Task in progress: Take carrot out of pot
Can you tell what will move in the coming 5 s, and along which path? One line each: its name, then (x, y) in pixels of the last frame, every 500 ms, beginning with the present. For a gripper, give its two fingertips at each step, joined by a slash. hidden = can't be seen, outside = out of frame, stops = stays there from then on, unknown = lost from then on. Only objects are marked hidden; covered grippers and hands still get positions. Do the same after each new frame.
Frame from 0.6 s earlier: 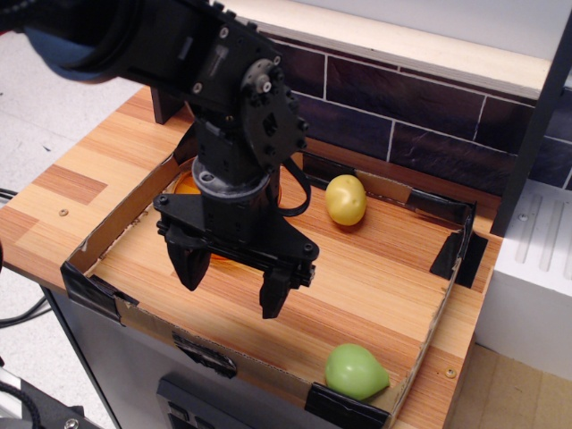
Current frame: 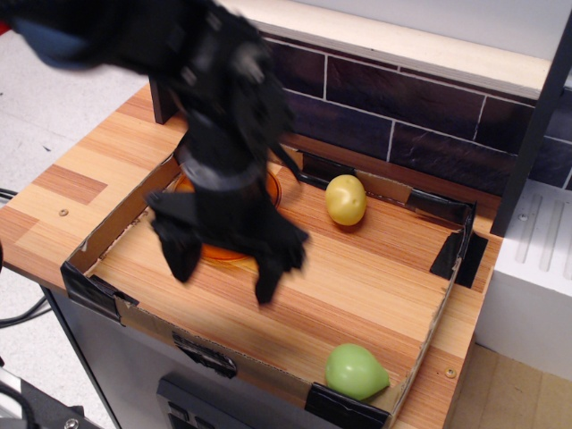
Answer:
orange toy carrot: hidden hidden (244, 203) (244, 203) (240, 203) (231, 204) (225, 197) (232, 183) (294, 180) (354, 181) (396, 208)
black robot gripper: (182, 281)/(264, 303) (176, 226)/(255, 231) (170, 172)/(247, 159) (182, 195)/(255, 177) (190, 216)/(261, 199) (193, 227)/(259, 212) (197, 218)/(253, 206) (209, 202)/(259, 190) (269, 200)/(323, 191) (328, 202)/(385, 195) (370, 227)/(424, 223)

